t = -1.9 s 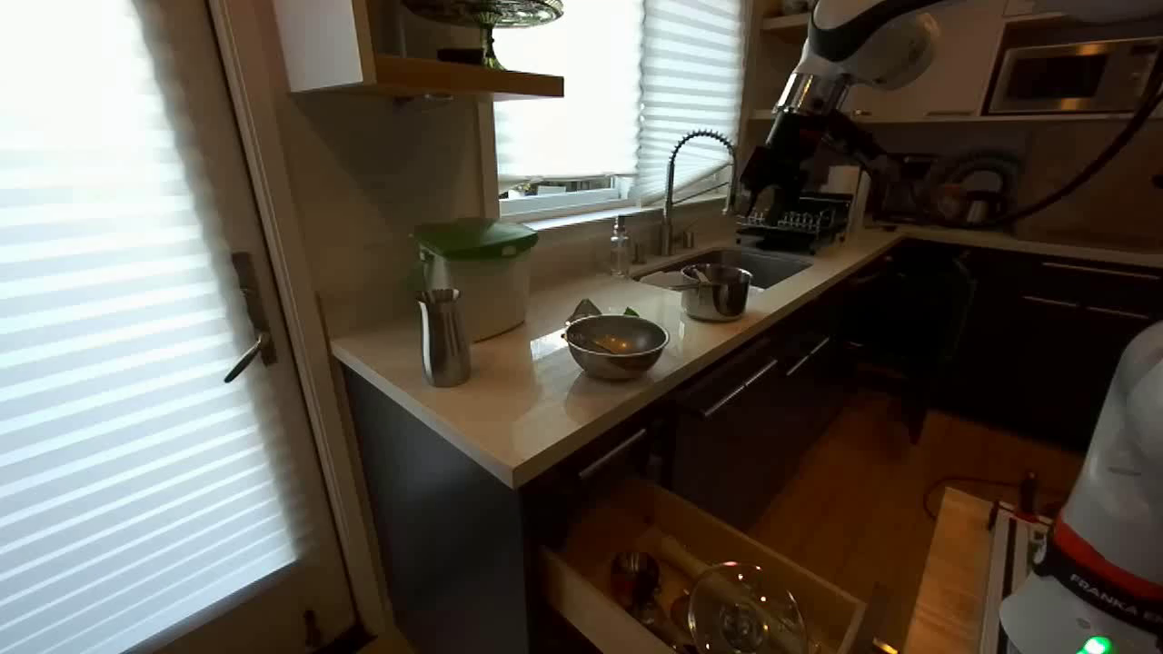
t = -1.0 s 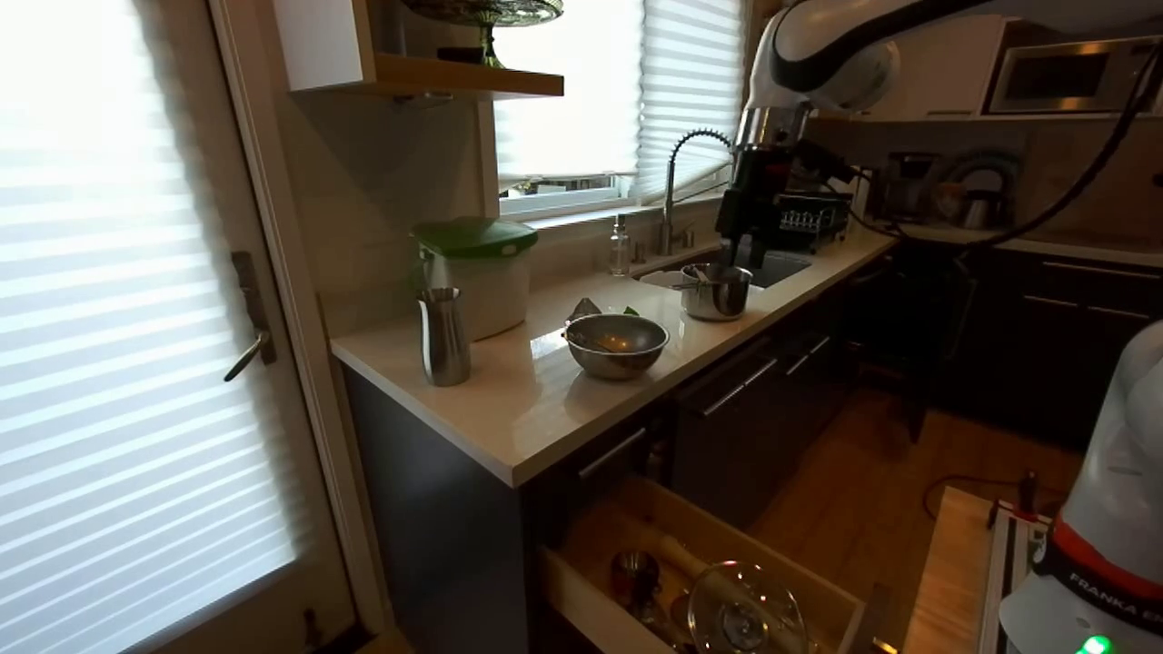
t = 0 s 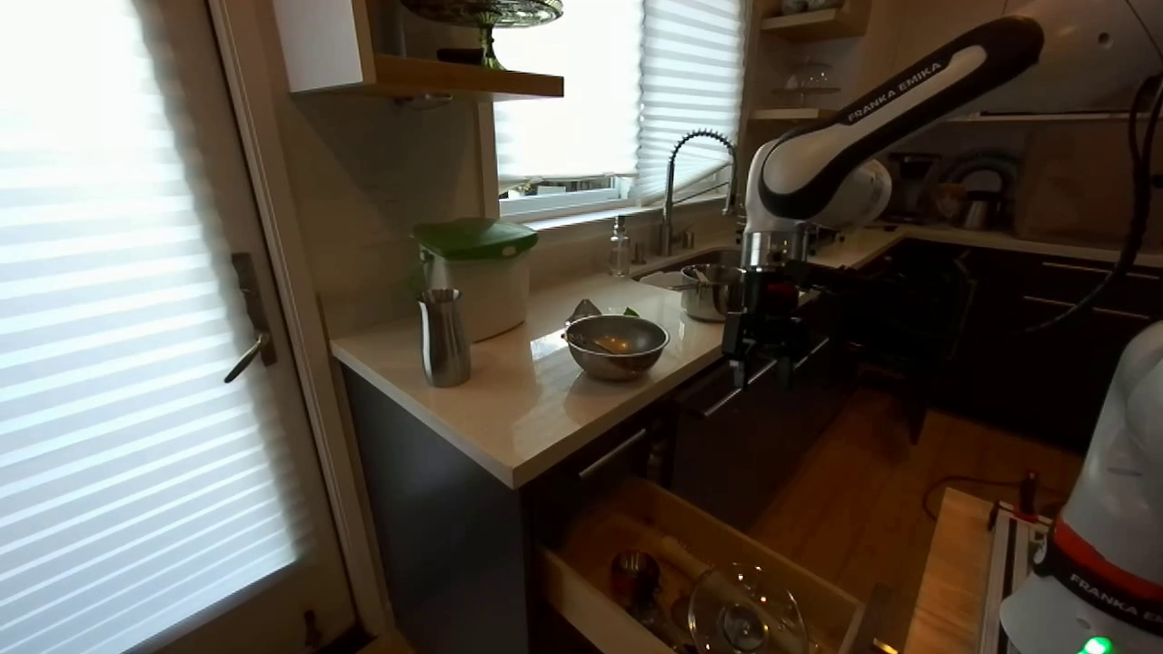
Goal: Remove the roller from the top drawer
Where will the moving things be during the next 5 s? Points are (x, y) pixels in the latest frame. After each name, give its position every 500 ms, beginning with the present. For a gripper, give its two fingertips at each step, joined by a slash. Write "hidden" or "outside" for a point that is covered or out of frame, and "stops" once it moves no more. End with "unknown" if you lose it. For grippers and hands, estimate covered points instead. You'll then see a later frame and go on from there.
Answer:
gripper: (783, 387)/(744, 389) (766, 403)/(722, 413) (756, 475)/(712, 494) (750, 488)/(706, 509) (749, 491)/(701, 512) (740, 495)/(692, 517) (720, 506)/(679, 534) (707, 508)/(671, 539) (711, 516)/(678, 551) (712, 534)/(685, 570) (702, 550)/(679, 585)

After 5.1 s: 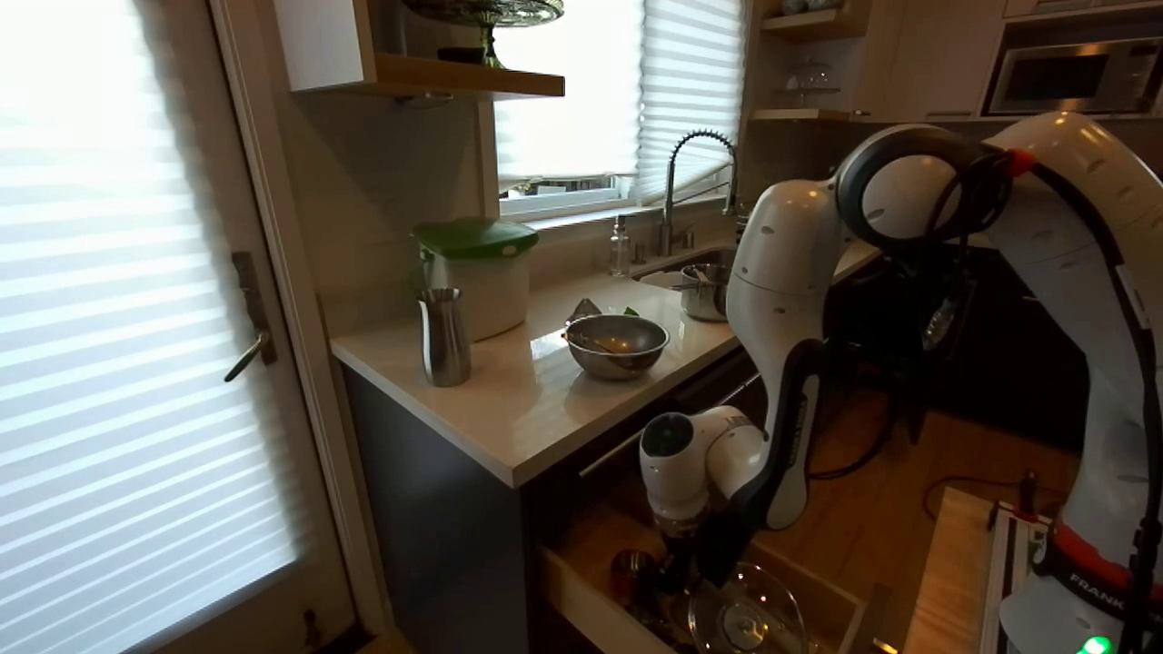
wooden roller: (732, 592) (732, 593) (730, 598) (748, 578) (761, 561) (742, 536) (729, 505) (681, 464) (658, 398) (643, 347) (622, 256)
glass pot lid: (745, 614) (745, 614) (743, 618) (741, 618) (736, 618) (721, 610) stops
gripper: (701, 554)/(678, 589) (696, 564)/(680, 589) (689, 568)/(678, 584) (702, 536)/(691, 551) (717, 523)/(705, 539) (713, 493)/(698, 506) (702, 462)/(686, 474) (657, 420)/(640, 429) (647, 356)/(631, 361) (635, 292)/(619, 291) (631, 210)/(614, 204)

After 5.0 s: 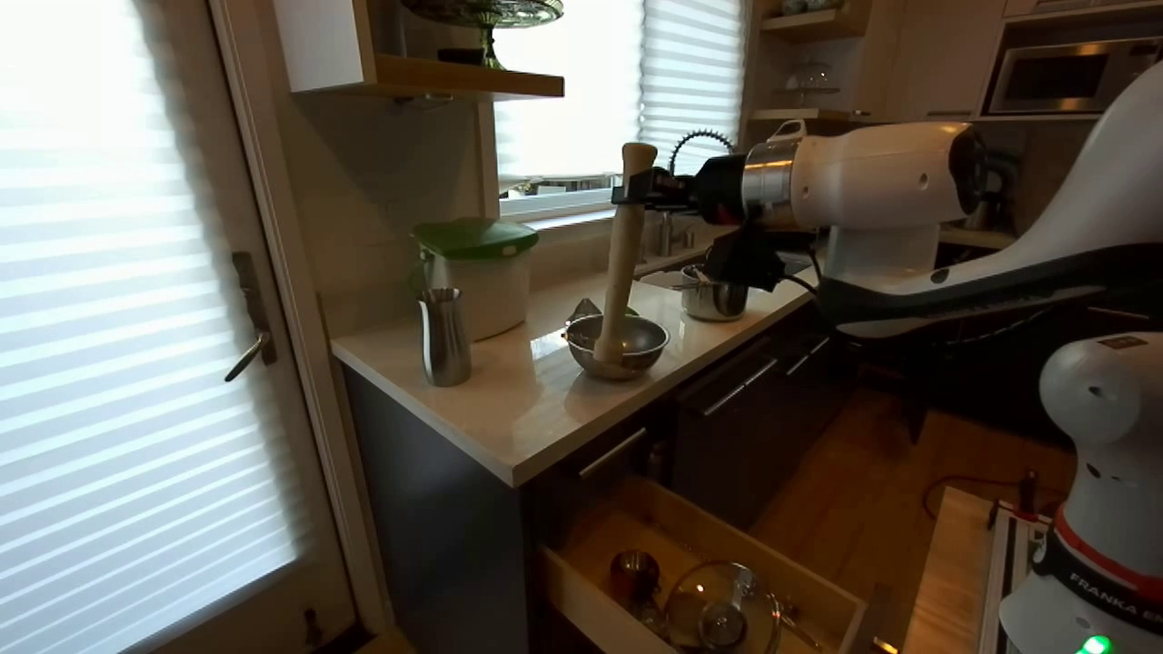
wooden roller: (622, 256) (629, 216) (652, 213) (647, 239) (638, 269) (634, 283) (629, 283) (617, 291) (609, 296) (604, 306) (600, 316)
gripper: (631, 210)/(614, 204) (650, 173)/(632, 163) (675, 176)/(658, 169) (665, 205)/(647, 199) (663, 239)/(646, 232) (650, 253)/(634, 245) (646, 255)/(630, 248) (632, 270)/(616, 263) (619, 273)/(603, 267) (608, 288)/(592, 284) (619, 292)/(584, 285)

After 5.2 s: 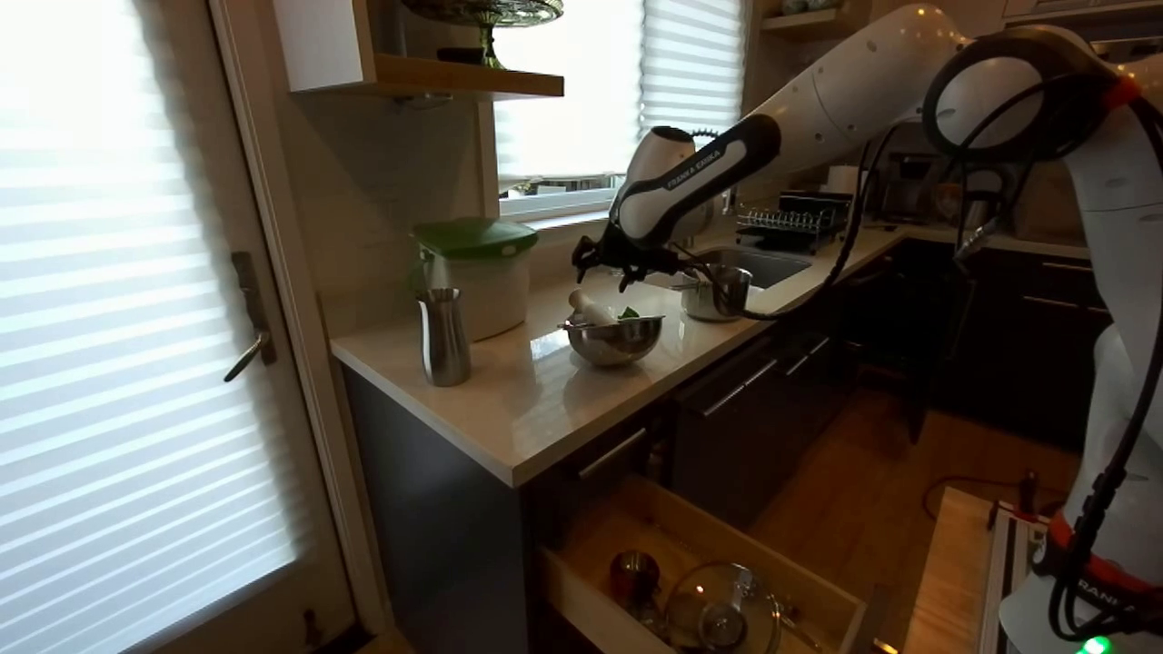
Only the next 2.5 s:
gripper: (620, 289)/(581, 281) (614, 277)/(575, 268) (614, 265)/(575, 254) (614, 260)/(574, 246) stops

